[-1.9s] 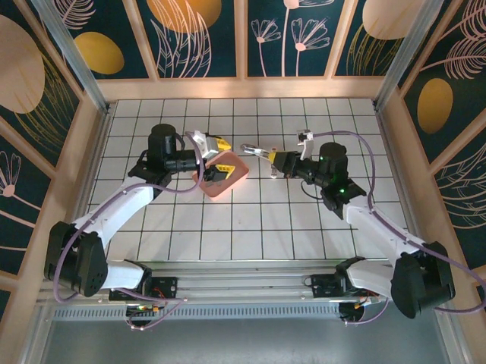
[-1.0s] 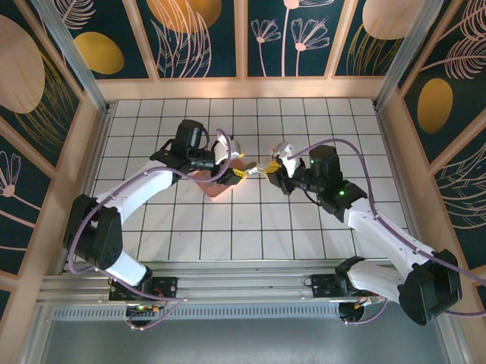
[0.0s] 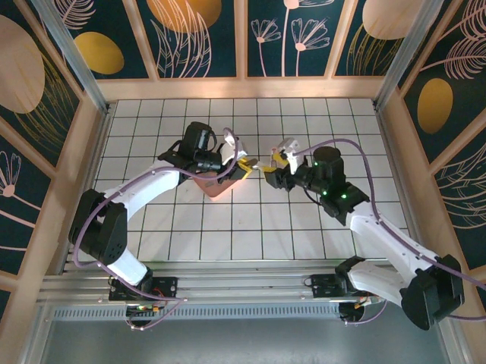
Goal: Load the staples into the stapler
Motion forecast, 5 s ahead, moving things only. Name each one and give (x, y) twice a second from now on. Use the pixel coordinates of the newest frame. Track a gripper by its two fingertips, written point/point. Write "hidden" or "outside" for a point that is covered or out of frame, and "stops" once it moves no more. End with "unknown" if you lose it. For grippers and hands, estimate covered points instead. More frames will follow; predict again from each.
olive-brown stapler: (254, 165) (253, 160) (252, 155) (251, 150) (268, 149) (286, 148) (294, 160) stops
robot's left gripper: (249, 165)/(250, 169) (246, 155)/(249, 158) (244, 153)/(247, 155) (244, 154)/(247, 156) (243, 154)/(249, 159) (235, 150)/(250, 157) (230, 159)/(246, 163) (226, 160)/(242, 164) (225, 162)/(242, 165) (224, 162)/(241, 165) (225, 172)/(243, 175)
robot's right gripper: (263, 168)/(273, 157) (273, 150)/(284, 154) (257, 147)/(268, 155) (254, 144)/(262, 151) (256, 145)/(260, 147) (289, 140)/(294, 142) (293, 157)/(299, 157) (293, 154)/(298, 154) (293, 156)/(298, 156) (289, 153)/(304, 153) (295, 147)/(310, 149)

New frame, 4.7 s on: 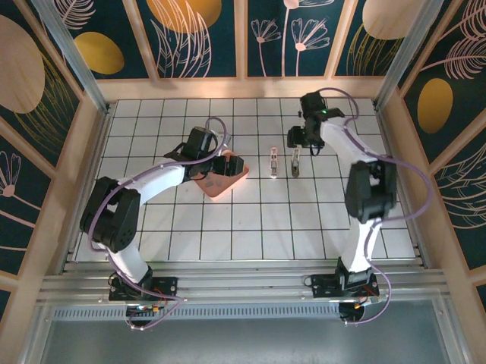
robot's left gripper: (225, 162)/(242, 165) (223, 176)/(240, 179) (221, 187)/(237, 189) (234, 193)/(249, 195) (203, 169)/(221, 167) (182, 173)/(198, 166) (182, 173)/(198, 165) (182, 174)/(198, 166) (180, 173)/(197, 166) (194, 170)/(211, 168) (198, 172)/(214, 170)
robot's right gripper: (293, 144)/(309, 144) (288, 155)/(303, 158) (276, 157)/(291, 158) (270, 157)/(285, 158) (243, 160)/(255, 155) (226, 174)/(235, 170) (227, 179)/(235, 174) (231, 178)/(235, 176) (232, 175)/(235, 173) (263, 185)/(267, 184) (278, 200)/(281, 201)

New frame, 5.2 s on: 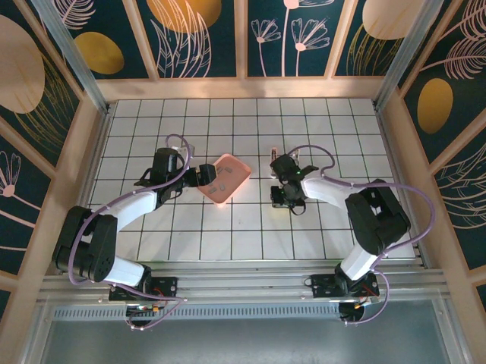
robot's left gripper: (198, 172)/(214, 170) (197, 172)/(214, 170) (197, 172)/(214, 170) (197, 172)/(214, 170) (198, 173)/(214, 171) (198, 173)/(215, 171) (198, 174)/(215, 172) (198, 162)/(215, 161) (200, 151)/(218, 151) stops
robot's right gripper: (277, 204)/(281, 204) (274, 217)/(278, 217) (270, 209)/(280, 209) (272, 211)/(281, 211) (273, 216)/(280, 215) (273, 217)/(279, 216) (275, 217)/(278, 217) (273, 194)/(277, 195) (275, 165)/(278, 166) stops

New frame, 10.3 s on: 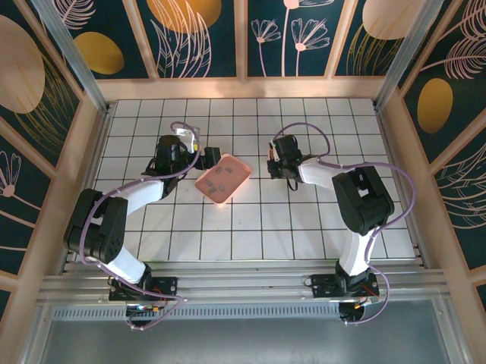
robot's left gripper: (201, 146)/(219, 149) (201, 146)/(219, 149) (205, 140)/(222, 143) (231, 133)/(247, 137) (246, 133)/(262, 136) (259, 139)/(272, 142) (265, 146)/(277, 149) (271, 149)/(282, 151) (273, 150)/(283, 154) (274, 152)/(284, 157) (275, 152)/(285, 159)
robot's right gripper: (274, 167)/(277, 166) (271, 168)/(278, 166) (274, 155)/(282, 154) (285, 167)/(292, 170) (284, 175)/(288, 181) (281, 177)/(284, 183) (279, 178)/(281, 182) (278, 176)/(279, 179) stops

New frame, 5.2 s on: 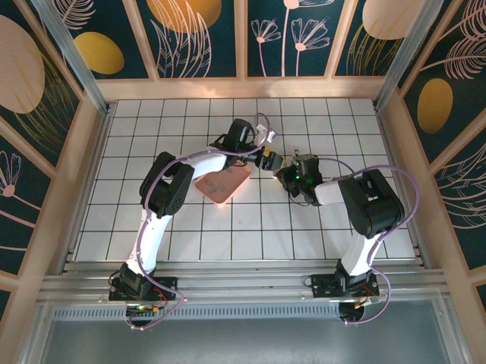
robot's left gripper: (276, 155)/(285, 162) (273, 162)/(282, 169) (268, 156)/(280, 161) (264, 153)/(277, 156) (261, 152)/(275, 155) (261, 152)/(275, 155) (261, 153)/(275, 156) (260, 154)/(274, 157) (259, 153)/(273, 155) (258, 154)/(272, 156) (250, 148)/(266, 150)
robot's right gripper: (278, 175)/(280, 177) (278, 175)/(280, 177) (280, 170)/(283, 174) (281, 163)/(285, 169) (278, 161)/(283, 169) (276, 164)/(282, 172) (277, 168)/(281, 173) (275, 168)/(280, 174) (276, 168)/(282, 174) (277, 171)/(280, 174) (276, 166)/(285, 172)

